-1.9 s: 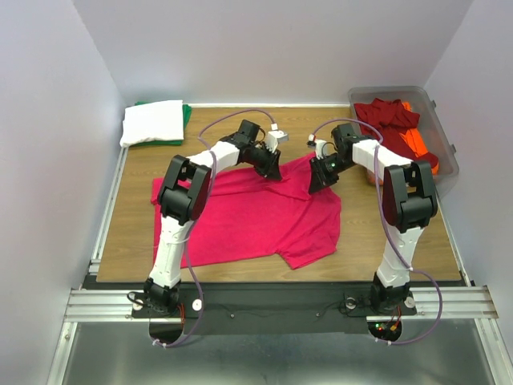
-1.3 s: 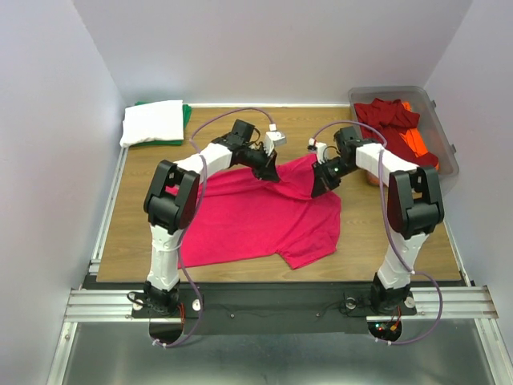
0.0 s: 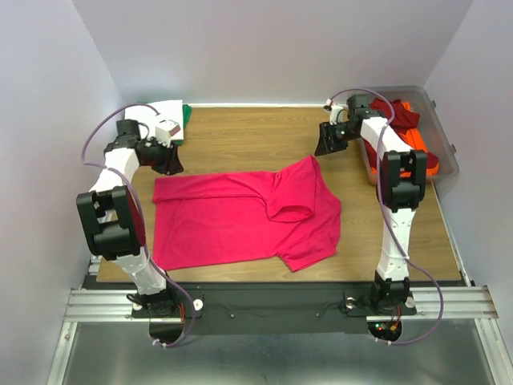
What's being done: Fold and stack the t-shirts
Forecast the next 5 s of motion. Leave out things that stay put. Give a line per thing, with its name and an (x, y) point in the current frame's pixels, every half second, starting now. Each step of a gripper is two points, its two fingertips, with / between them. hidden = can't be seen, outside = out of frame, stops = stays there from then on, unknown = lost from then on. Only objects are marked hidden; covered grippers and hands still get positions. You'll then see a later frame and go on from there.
pink t-shirt: (248, 216) (248, 216) (248, 216) (249, 216) (249, 216) (249, 217) (248, 210) (248, 198) stops
robot's left gripper: (179, 166)/(184, 169) (164, 169)/(170, 171) (162, 172)/(168, 173) (155, 174)/(161, 175) (155, 173)/(161, 173) (156, 177)/(163, 177) (160, 180)/(160, 180) (156, 161)/(160, 161) (149, 156)/(154, 156) (160, 181)/(164, 180) (156, 185)/(160, 184)
robot's right gripper: (316, 155)/(324, 153) (313, 161)/(320, 159) (314, 163)/(315, 162) (321, 165)/(321, 165) (320, 167)/(327, 164) (314, 168)/(320, 164) (322, 163)/(322, 163) (327, 150)/(331, 148) (324, 144)/(332, 143) (316, 155)/(324, 155) (319, 158)/(319, 158)

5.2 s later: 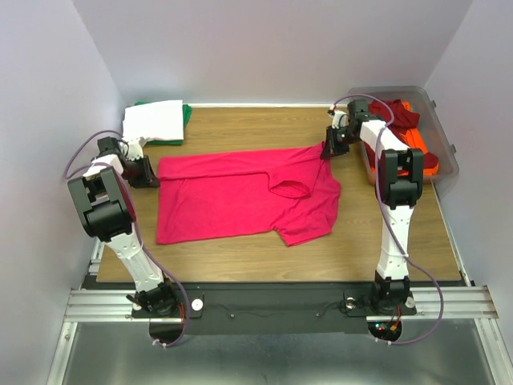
pink t-shirt: (250, 194) (251, 193) (252, 193) (252, 193) (251, 193) (251, 193) (252, 187) (253, 183) (253, 182) (254, 184) (258, 194)
robot's left gripper: (155, 185)/(159, 184) (165, 181)/(166, 181) (171, 186)/(171, 186) (170, 185)/(170, 185) (168, 186)/(170, 185) (178, 163)/(180, 163) (175, 160)/(178, 160) (217, 147)/(223, 153) (296, 218)/(296, 228) (300, 228)/(300, 229) (286, 256)/(286, 256)
robot's right gripper: (322, 158)/(322, 158) (323, 158)/(323, 158) (324, 159)/(324, 159) (329, 156)/(329, 156) (324, 156)/(334, 155) (318, 141)/(322, 140) (314, 147)/(318, 146) (318, 150)/(326, 148) (324, 187)/(330, 186) (328, 193)/(334, 192) (329, 195)/(335, 194)

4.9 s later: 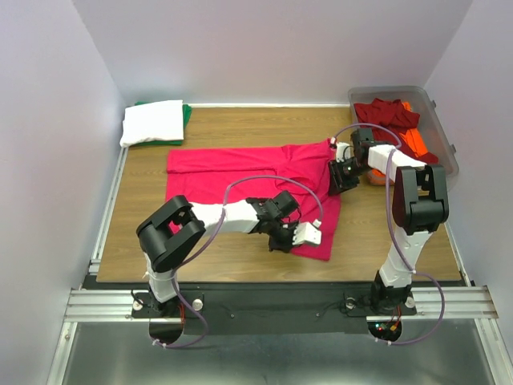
pink t-shirt: (258, 194) (257, 195) (257, 197) (256, 190) stops
robot's left gripper: (289, 252)/(289, 252) (278, 242)/(276, 255) (216, 173)/(223, 178) (198, 171)/(203, 172) (192, 163)/(200, 165) (178, 181)/(185, 186) (175, 208)/(181, 214) (173, 211)/(179, 219) (169, 222)/(173, 229) (168, 225)/(170, 228) (168, 230)/(168, 230)
robot's right gripper: (329, 194)/(335, 193) (334, 194)/(340, 192) (326, 168)/(332, 167) (318, 156)/(323, 155) (312, 153)/(326, 150) (318, 196)/(326, 187) (322, 212)/(327, 204) (322, 224)/(327, 215) (326, 216)/(326, 216) (328, 220)/(328, 220) (330, 218)/(330, 218)

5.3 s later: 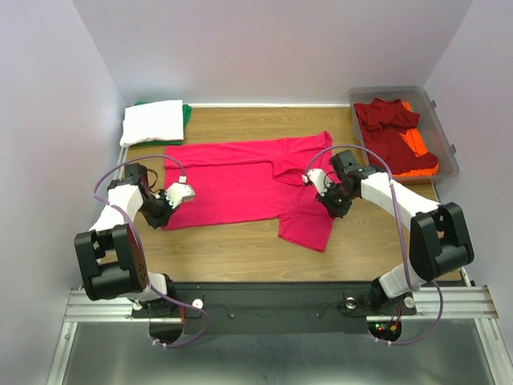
pink t-shirt: (256, 187) (256, 187) (256, 187) (252, 184) (251, 179) (250, 176) stops
robot's left gripper: (167, 224)/(167, 224) (165, 228)/(167, 234) (161, 231)/(161, 231) (160, 220)/(160, 220) (160, 203)/(160, 203) (160, 189)/(160, 189) (161, 184)/(161, 184) (164, 184)/(164, 184) (164, 179)/(168, 182) (163, 187)/(169, 190) (167, 200)/(168, 200)
robot's right gripper: (330, 216)/(330, 216) (330, 219)/(330, 219) (332, 215)/(332, 215) (330, 199)/(330, 199) (324, 181)/(324, 181) (320, 168)/(320, 168) (318, 167)/(318, 167) (322, 167)/(322, 167) (323, 169)/(330, 161) (335, 180)/(341, 177) (339, 193)/(339, 193)

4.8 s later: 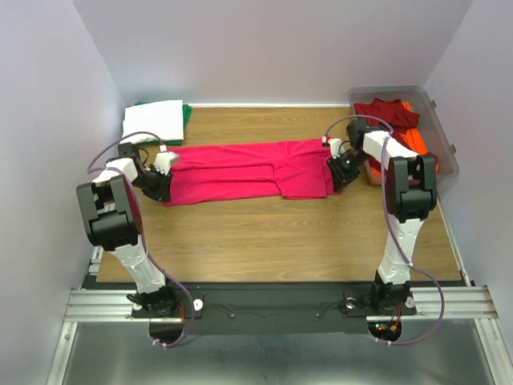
pink t-shirt: (252, 171) (254, 178) (257, 184) stops
robot's left gripper: (167, 198)/(170, 200) (166, 205)/(167, 206) (225, 177)/(228, 183) (281, 210)/(286, 214) (287, 219)/(293, 222) (290, 215)/(296, 218) (288, 213)/(294, 216) (290, 213)/(290, 213) (285, 203)/(285, 203) (281, 184)/(288, 190) (277, 175)/(283, 180)
robot's right gripper: (335, 191)/(338, 190) (344, 204)/(345, 203) (333, 187)/(339, 184) (328, 216)/(336, 215) (327, 219)/(333, 219) (327, 216)/(330, 216) (326, 215)/(330, 215) (327, 213)/(327, 213) (321, 189)/(321, 189) (316, 177)/(316, 177) (309, 168)/(309, 168)

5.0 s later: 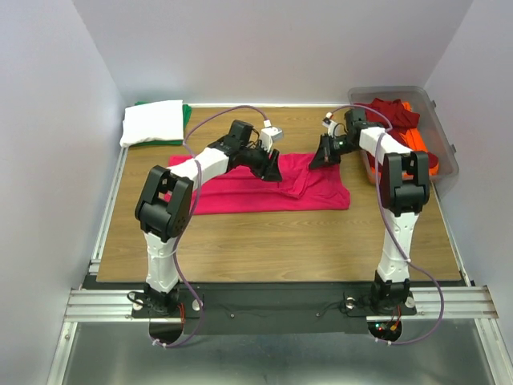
robot's left gripper: (277, 175)/(283, 180) (284, 176)/(288, 186) (295, 181)/(296, 193) (289, 174)/(289, 174) (269, 162)/(274, 170) (252, 161)/(259, 166) (228, 172)/(236, 177) (208, 187)/(216, 191) (199, 186)/(207, 189) (199, 178)/(207, 182) (192, 180)/(199, 183)
robot's right gripper: (309, 168)/(309, 168) (307, 169)/(307, 169) (308, 168)/(308, 168) (308, 168)/(308, 168) (306, 165)/(309, 167) (316, 162)/(325, 163) (333, 196)/(341, 195) (337, 208)/(337, 208) (353, 207)/(353, 207) (334, 168)/(337, 167) (306, 184)/(308, 183)

